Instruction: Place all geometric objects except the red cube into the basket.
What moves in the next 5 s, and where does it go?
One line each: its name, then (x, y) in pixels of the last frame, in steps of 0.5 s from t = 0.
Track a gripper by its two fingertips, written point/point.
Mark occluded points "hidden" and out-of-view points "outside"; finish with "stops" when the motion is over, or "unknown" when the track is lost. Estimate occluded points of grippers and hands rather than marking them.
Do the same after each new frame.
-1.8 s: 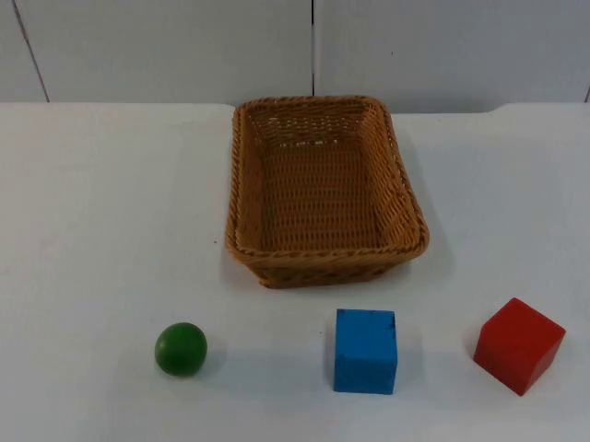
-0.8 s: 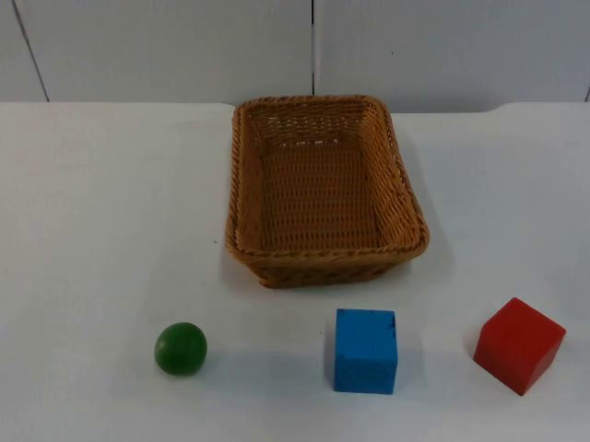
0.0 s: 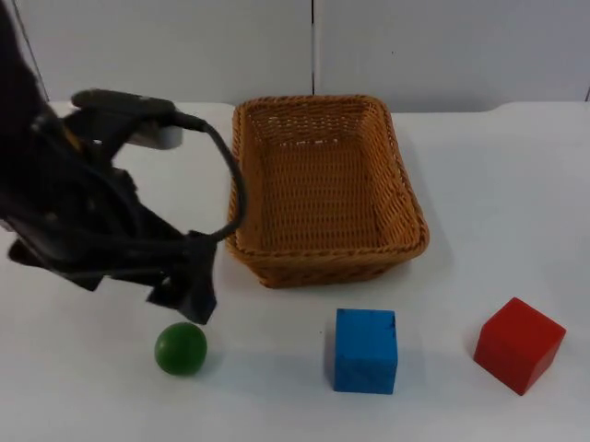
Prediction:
green ball: (181, 349) (181, 349) (176, 347) (169, 292) (172, 168) (220, 111) (276, 159) (332, 208) (369, 236) (377, 236) (377, 236)
robot's left gripper: (109, 283)/(193, 308) (139, 323)/(219, 349) (142, 338)/(211, 362) (154, 333)/(193, 346) (146, 175)/(189, 188) (241, 95)/(280, 106) (309, 172)/(341, 184) (298, 194)/(356, 214) (297, 74)/(369, 87) (255, 24)/(335, 39) (119, 154)/(202, 177)

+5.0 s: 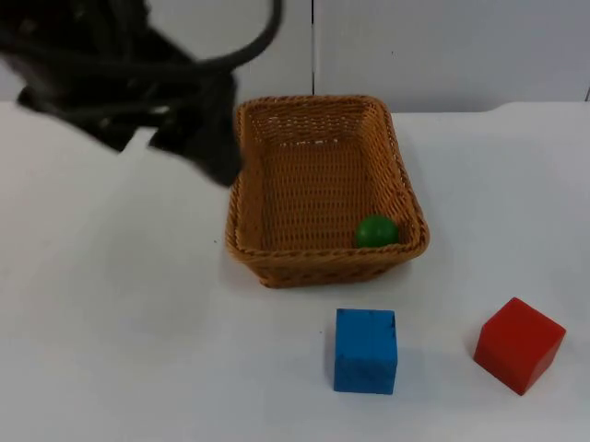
blue cube: (365, 351) (365, 351) (365, 351) (365, 351) (365, 351) (365, 351) (360, 333) (337, 242) (384, 176) (402, 111) (339, 108)
robot's left gripper: (119, 154)/(202, 177) outside/(9, 178) outside outside outside stops
robot's right gripper: outside outside outside outside (450, 307)/(555, 287) (344, 322)/(444, 316) (332, 369)/(403, 368) (309, 299)/(362, 291) (355, 194)/(414, 176) (432, 117)/(479, 106) (306, 96)/(343, 86)

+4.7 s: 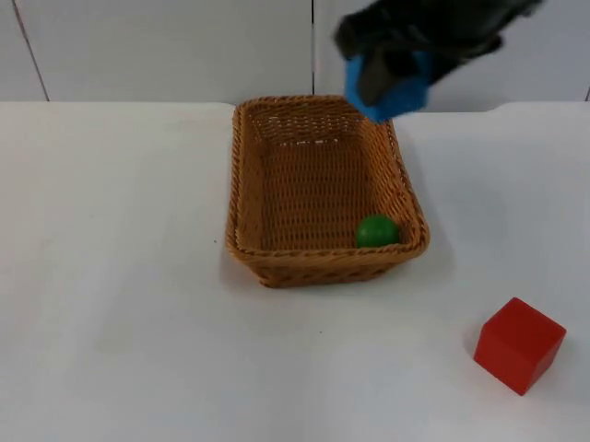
blue cube: (388, 81) (307, 126) (322, 184) stops
robot's right gripper: (367, 90)/(409, 80) (294, 137)/(328, 127) (289, 182)/(347, 162) outside outside outside outside outside outside outside outside

